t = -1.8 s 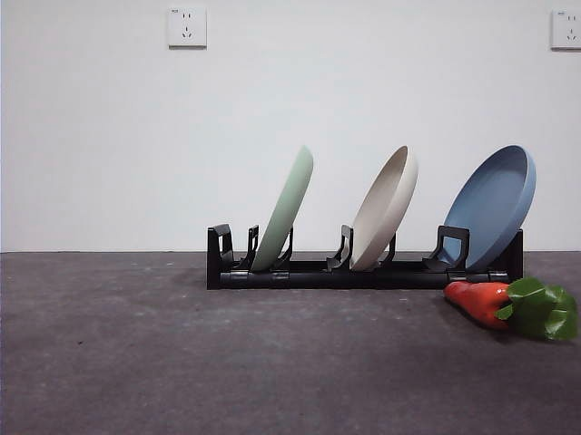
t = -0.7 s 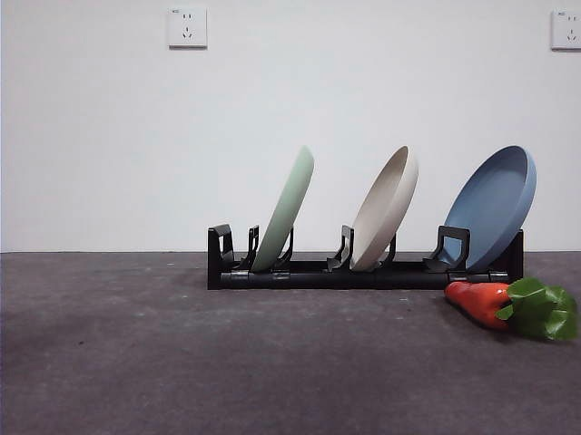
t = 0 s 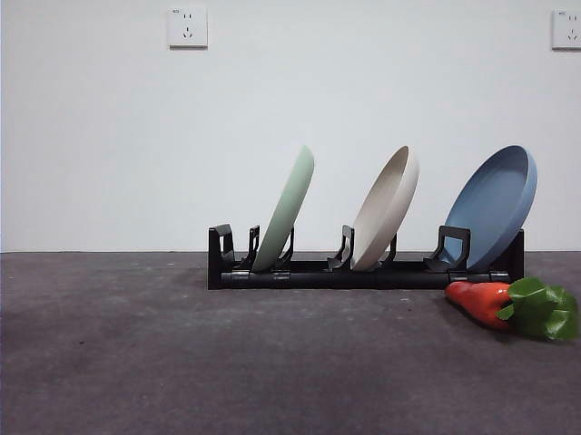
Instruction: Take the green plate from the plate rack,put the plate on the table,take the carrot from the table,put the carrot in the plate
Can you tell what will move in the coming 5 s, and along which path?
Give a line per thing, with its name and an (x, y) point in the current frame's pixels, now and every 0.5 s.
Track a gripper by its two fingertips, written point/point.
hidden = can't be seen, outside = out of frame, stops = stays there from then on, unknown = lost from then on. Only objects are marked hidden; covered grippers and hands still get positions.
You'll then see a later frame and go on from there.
green plate: (282, 209) (282, 209) (282, 209) (282, 209) (283, 195) (275, 135) (258, 129) (257, 291) (272, 315) stops
left gripper: outside outside (258, 132)/(310, 106) (278, 187)/(322, 178) (294, 164)/(307, 167) (289, 97)/(301, 101) (285, 94)/(293, 104) (271, 292)/(278, 311) (281, 318)/(298, 377) outside outside
right gripper: outside outside outside outside outside outside outside outside (531, 88)/(579, 98) (475, 244)/(553, 250) (466, 301)/(530, 290)

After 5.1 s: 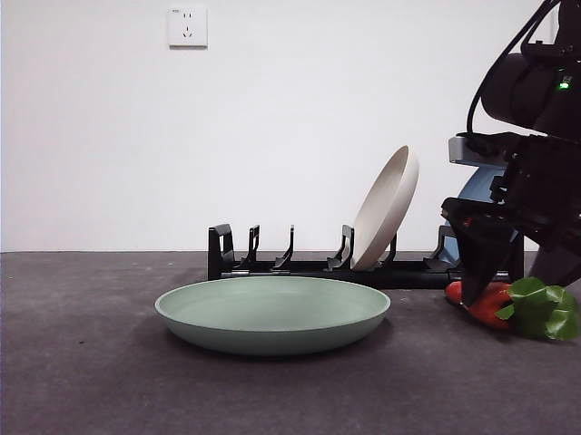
carrot with green leaves: (512, 307) (500, 280) (372, 234) (311, 290) (305, 305) stops
right gripper: (467, 307)/(526, 292) (466, 277)/(501, 266) (341, 226)/(378, 218) (280, 293)/(323, 277) (260, 238)/(337, 250) (486, 98)/(527, 117) outside outside outside outside outside

